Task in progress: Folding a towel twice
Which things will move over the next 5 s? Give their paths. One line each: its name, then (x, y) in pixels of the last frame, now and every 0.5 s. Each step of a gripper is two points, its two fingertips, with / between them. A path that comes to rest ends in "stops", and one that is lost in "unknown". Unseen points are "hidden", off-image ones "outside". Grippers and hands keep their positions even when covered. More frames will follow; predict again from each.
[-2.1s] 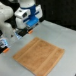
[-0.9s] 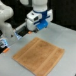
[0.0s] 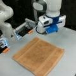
gripper: (46, 35)/(56, 32) (51, 37)/(60, 34) (53, 41)/(62, 38) (55, 45)/(65, 42) (57, 48)/(66, 46) (58, 50)/(67, 49) (58, 51)/(67, 50) (57, 52)/(66, 51) (60, 52)/(63, 51) (61, 51)/(61, 51) (60, 49)/(60, 49)

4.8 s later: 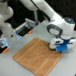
brown towel: (39, 56) (38, 56) (37, 55) (34, 54) (32, 52) (29, 51) (29, 51) (30, 51) (30, 51) (30, 52) (29, 52)
gripper: (61, 50)/(61, 50) (59, 48)/(60, 48) (55, 45)/(56, 45) (49, 41)/(49, 41) (39, 36)/(39, 36) (28, 35)/(28, 35) (30, 35)/(31, 35) (38, 37)/(39, 37) (40, 37)/(40, 37) (37, 38)/(37, 38) (34, 39)/(35, 39)

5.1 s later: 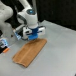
gripper: (35, 39)/(35, 39) (33, 39)/(38, 38) (30, 36)/(38, 34) (31, 34)/(39, 33) (39, 37)/(47, 35) (40, 39)/(48, 37) (43, 42)/(51, 40) (43, 41)/(50, 39) (42, 42)/(50, 40) (42, 43)/(49, 41) (42, 43)/(49, 41)

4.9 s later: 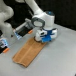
brown towel: (29, 52) (29, 52) (29, 52) (30, 51) (29, 52) (29, 52) (28, 52) (28, 53) (27, 54) (26, 54) (25, 55)
gripper: (42, 43)/(49, 41) (41, 43)/(49, 41) (42, 43)/(47, 42) (44, 43)/(44, 43) (43, 42)/(44, 42) (41, 40)/(41, 40) (38, 39)/(39, 39) (36, 40)/(37, 40) (33, 44)/(34, 43) (31, 47)/(31, 47) (29, 51)/(30, 50)

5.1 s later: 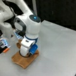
brown towel: (25, 56) (25, 56) (24, 57) (23, 58) stops
gripper: (29, 52)/(29, 51) (27, 56)/(27, 55) (26, 61)/(26, 60) (24, 64)/(25, 64) (24, 66)/(24, 65) (22, 69)/(25, 64) (20, 71)/(25, 63) (19, 71)/(24, 62) (17, 70)/(22, 61) (17, 69)/(22, 60) (17, 62)/(23, 53)

